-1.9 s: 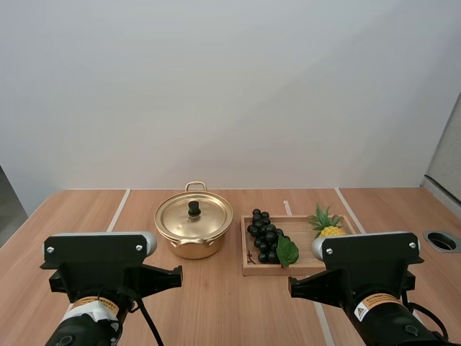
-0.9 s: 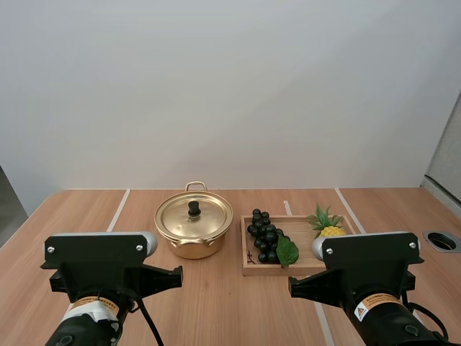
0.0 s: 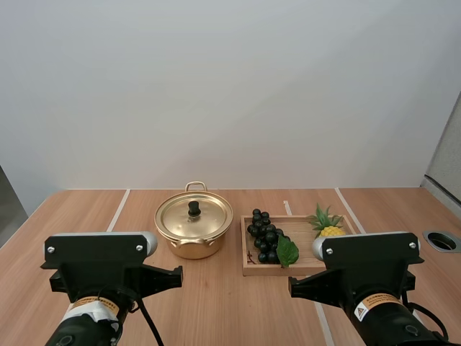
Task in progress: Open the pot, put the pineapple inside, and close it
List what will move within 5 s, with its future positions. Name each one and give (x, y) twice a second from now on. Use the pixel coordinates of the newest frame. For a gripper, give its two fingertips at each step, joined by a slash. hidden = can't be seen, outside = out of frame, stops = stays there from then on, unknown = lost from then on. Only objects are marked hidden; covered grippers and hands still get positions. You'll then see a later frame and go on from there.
robot's left gripper: (136, 248)/(136, 248) (136, 248)/(136, 248) (123, 186)/(123, 186) (103, 149)/(103, 149) (19, 19)/(19, 19) outside outside (127, 61)/(127, 61) (156, 122)/(156, 122) (165, 161)/(165, 161) (171, 180)/(184, 184)
robot's right gripper: (330, 258)/(330, 258) (330, 258)/(330, 258) (333, 225)/(333, 225) (380, 122)/(380, 122) outside outside outside (384, 93)/(384, 93) (366, 146)/(366, 146) (354, 158)/(354, 158) (350, 159)/(350, 159)

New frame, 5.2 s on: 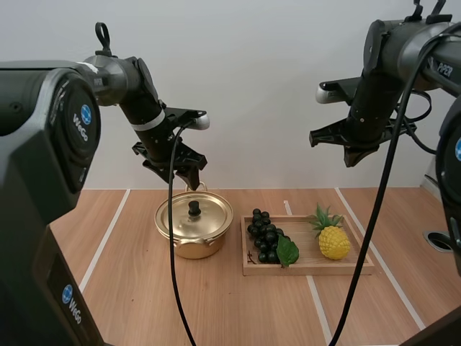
gold pot lid with black knob: (194, 215) (194, 215) (194, 215) (194, 215) (193, 206) (191, 184) (189, 162) (186, 138) (185, 143) (194, 138) (189, 99)
robot's left gripper: (173, 181)/(197, 188) (180, 194)/(204, 202) (182, 201)/(205, 211) (183, 203)/(206, 214) (185, 208)/(204, 217) (191, 209)/(201, 213) (188, 165)/(197, 170) (181, 130)/(191, 137) (180, 135)/(190, 142) (187, 128)/(198, 134) (180, 92)/(193, 99)
robot's right gripper: (349, 163)/(349, 163) (345, 194)/(345, 194) (344, 194)/(344, 194) (336, 193)/(336, 193) (335, 193)/(335, 193) (337, 193)/(337, 193) (343, 189)/(343, 189) (349, 194)/(353, 193) (331, 194)/(367, 189) (326, 189)/(363, 187) (317, 222)/(351, 222)

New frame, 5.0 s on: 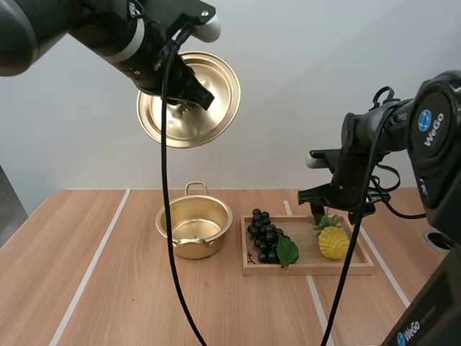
gold pot lid with black knob: (189, 99) (188, 97) (188, 97) (188, 98) (187, 88) (186, 78) hidden hidden hidden hidden hidden
yellow toy pineapple: (331, 235) (331, 235) (331, 235) (331, 235) (333, 229) (334, 222) (309, 199) (266, 165) (224, 131) (205, 164) (203, 205)
robot's left gripper: (180, 92)/(193, 99) (180, 89)/(192, 97) (180, 89)/(192, 97) (180, 90)/(192, 98) (180, 91)/(192, 99) (180, 91)/(192, 99) outside outside outside outside outside
robot's right gripper: (317, 222)/(351, 222) (317, 236)/(350, 236) (317, 237)/(350, 237) (317, 248)/(350, 246) (317, 246)/(350, 245) (319, 244)/(348, 243) (321, 212)/(350, 211) (300, 127)/(329, 130) (211, 121)/(239, 120) (181, 186)/(205, 179) (185, 214)/(208, 206)

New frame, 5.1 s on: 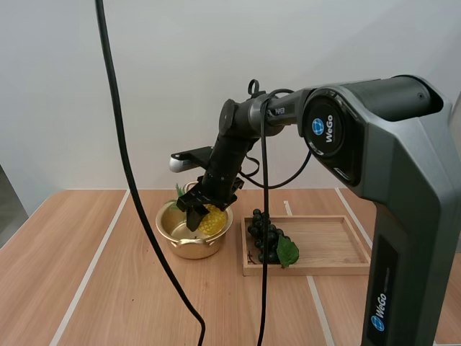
gold pot lid with black knob: hidden hidden hidden hidden hidden hidden hidden hidden hidden (147, 5) (170, 90)
yellow toy pineapple: (202, 213) (202, 218) (200, 223) stops
robot's left gripper: outside outside outside outside outside outside outside outside outside outside (165, 82)/(178, 87)
robot's right gripper: (190, 225)/(212, 216) (193, 229)/(214, 219) (192, 236)/(213, 226) (194, 236)/(215, 225) (192, 235)/(215, 223) (183, 197)/(207, 185) (206, 142)/(233, 127) (301, 77)/(339, 63) (338, 81)/(380, 74) (343, 117)/(344, 117) (350, 140)/(350, 140)

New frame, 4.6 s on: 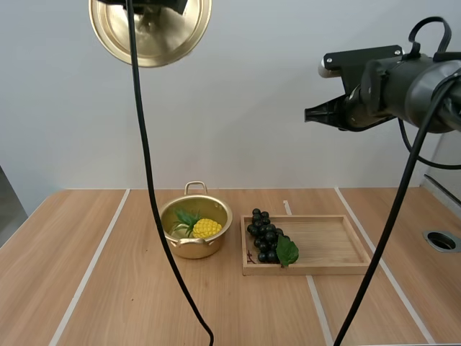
gold pot lid with black knob: (151, 10) (175, 110) (182, 173) (185, 198) (189, 205) (194, 210) (191, 210) (191, 211) (192, 213) stops
robot's left gripper: outside/(156, 3) (168, 103)/(181, 108) (177, 167)/(188, 171) (181, 192)/(191, 196) (186, 200)/(195, 204) (189, 203)/(197, 208) (188, 203)/(196, 208) (189, 208)/(197, 213) (191, 209)/(199, 214) (195, 212)/(203, 217) (190, 210)/(212, 222)
robot's right gripper: (345, 120)/(345, 120) (349, 145)/(349, 145) (348, 151)/(348, 151) stops

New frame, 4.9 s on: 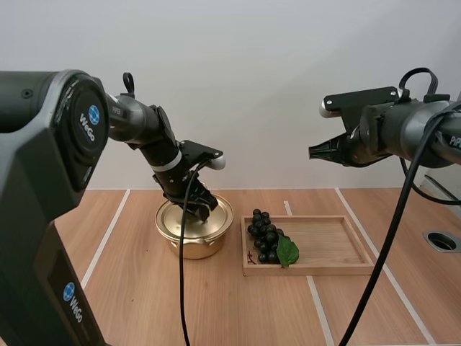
robot's left gripper: (192, 211)/(208, 220) (185, 166)/(209, 180) (166, 41)/(201, 62) outside outside (88, 77)/(88, 77) (135, 180)/(135, 180) (147, 223)/(147, 223) (151, 244)/(151, 244) (149, 248)/(149, 248) (149, 248)/(149, 248)
robot's right gripper: (349, 154)/(349, 154) (349, 154)/(349, 154) (350, 147)/(350, 147) (376, 86)/(376, 86) (438, 14)/(438, 14) (387, 90)/(387, 90) (369, 138)/(369, 138) (340, 207)/(340, 207) (332, 252)/(332, 252) (334, 258)/(334, 258) (332, 258)/(332, 258)

